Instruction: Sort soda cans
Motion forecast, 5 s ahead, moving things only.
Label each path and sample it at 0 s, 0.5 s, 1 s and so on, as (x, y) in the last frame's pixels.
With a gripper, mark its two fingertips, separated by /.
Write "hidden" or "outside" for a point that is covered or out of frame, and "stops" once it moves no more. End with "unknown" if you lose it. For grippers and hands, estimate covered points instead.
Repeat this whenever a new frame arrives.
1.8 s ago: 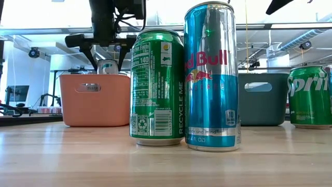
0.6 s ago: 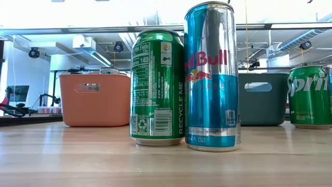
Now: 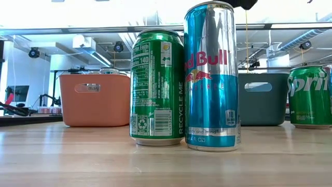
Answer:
blue and silver Red Bull can: (212, 77) (211, 77) (211, 65) (214, 2) (232, 23) (224, 71) (219, 95) (218, 99) stops
right gripper: (218, 0)/(220, 11) (210, 21)/(214, 36) (204, 31)/(209, 45) outside (227, 10)/(233, 18) (219, 59)/(225, 63) (213, 85)/(220, 87) (212, 91)/(223, 92) (230, 86)/(241, 87) (248, 87)/(261, 87) (247, 96)/(264, 96)

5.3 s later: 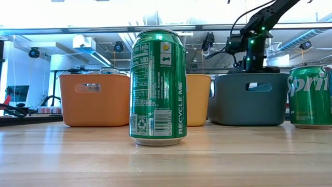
blue and silver Red Bull can: (330, 94) (330, 94) (330, 94) (330, 94) (330, 94) (330, 94) (330, 94) (316, 84) (298, 72) (281, 73) (265, 83)
right gripper: (246, 97)/(264, 97) (247, 97)/(263, 97) (243, 73)/(258, 72) (272, 46)/(281, 45) (308, 58)/(323, 49) (315, 71)/(331, 67) (318, 78)/(331, 77) (308, 74)/(318, 73) (294, 66)/(301, 64) (279, 68)/(284, 66) (263, 76)/(267, 75)

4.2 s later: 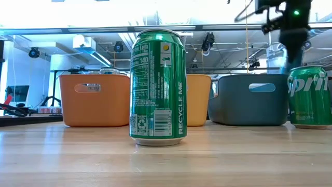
blue and silver Red Bull can: (291, 66) (275, 77) (259, 87) (243, 97) hidden hidden hidden hidden hidden hidden hidden
right gripper: (288, 63)/(294, 61) (272, 71)/(277, 70) (256, 79)/(261, 79) (240, 87)/(244, 88) (264, 58)/(268, 58) (289, 30)/(292, 28) outside outside outside outside outside

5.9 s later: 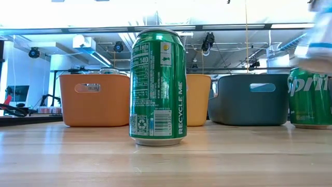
blue and silver Red Bull can: (328, 27) (235, 47) (217, 48) (243, 74) hidden hidden hidden hidden hidden hidden hidden
right gripper: outside (238, 34)/(248, 31) (218, 39)/(227, 37) (240, 66)/(250, 66) (237, 77)/(247, 78) (246, 80)/(256, 81) (273, 68)/(281, 71) (281, 70)/(287, 72) (285, 75)/(288, 76) (287, 79)/(290, 79) (288, 82)/(291, 83)

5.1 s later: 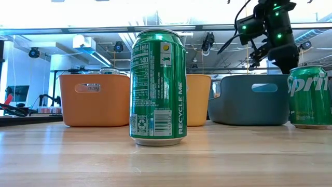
right gripper: (288, 83)/(291, 84) (277, 68)/(283, 71) (250, 41)/(257, 48) (216, 16)/(220, 28) (211, 25)/(215, 35) (209, 30)/(212, 40) (209, 28)/(212, 39) (209, 26)/(213, 38) stops

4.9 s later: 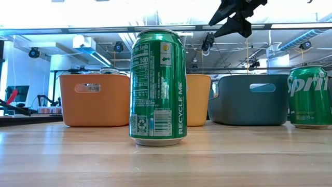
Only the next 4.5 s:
blue and silver Red Bull can: hidden (37, 16) (78, 49) (77, 71) (86, 84) (87, 89) stops
left gripper: outside outside (71, 19)/(61, 36) (64, 44)/(71, 55) (71, 58)/(79, 66) (68, 58)/(78, 68) (61, 44)/(72, 62) (52, 37)/(65, 59) (46, 63)/(56, 71) (67, 94)/(69, 94)
right gripper: (209, 25)/(213, 37) (212, 25)/(213, 36) (209, 21)/(209, 32) (209, 22)/(208, 34) (210, 22)/(209, 34) (208, 20)/(207, 32) (204, 12)/(203, 26) (198, 5)/(198, 19) (187, 0)/(186, 13) (181, 3)/(181, 25)

